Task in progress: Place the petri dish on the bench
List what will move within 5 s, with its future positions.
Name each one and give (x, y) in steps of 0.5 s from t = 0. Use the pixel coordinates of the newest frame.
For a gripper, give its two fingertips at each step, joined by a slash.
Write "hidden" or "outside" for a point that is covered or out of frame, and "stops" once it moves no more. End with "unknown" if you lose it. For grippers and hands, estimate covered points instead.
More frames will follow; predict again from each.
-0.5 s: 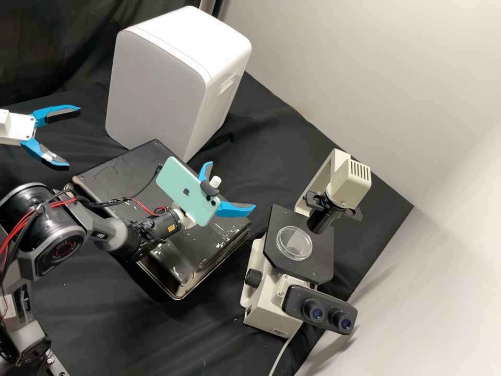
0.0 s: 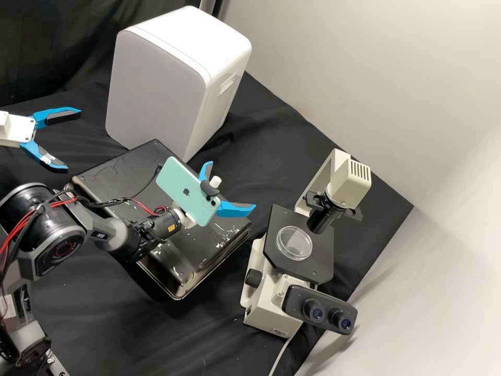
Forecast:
right gripper: (212, 162)/(256, 206) (225, 176)/(261, 216) (238, 190)/(267, 225) (248, 201)/(271, 233) (245, 196)/(273, 236) (236, 183)/(274, 235) (238, 181)/(276, 233) (250, 196)/(284, 252) (255, 202)/(291, 257) (265, 204)/(300, 261) (273, 210)/(306, 265)

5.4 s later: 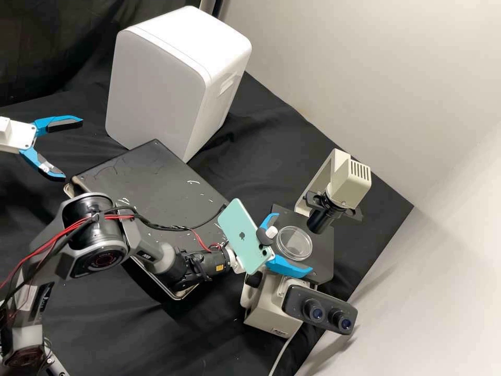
clear petri dish: (294, 243) (294, 243) (294, 243) (294, 243) (294, 243) (294, 243) (294, 240) (294, 240) (294, 239) (285, 240) (263, 234)
right gripper: (279, 215)/(312, 269) (285, 215)/(319, 269) (287, 211)/(321, 263) (287, 210)/(321, 263) (287, 210)/(321, 263) (287, 208)/(321, 261) (288, 209)/(320, 256) (291, 211)/(319, 253) (293, 212)/(318, 251) (284, 214)/(309, 252) (261, 209)/(288, 246)

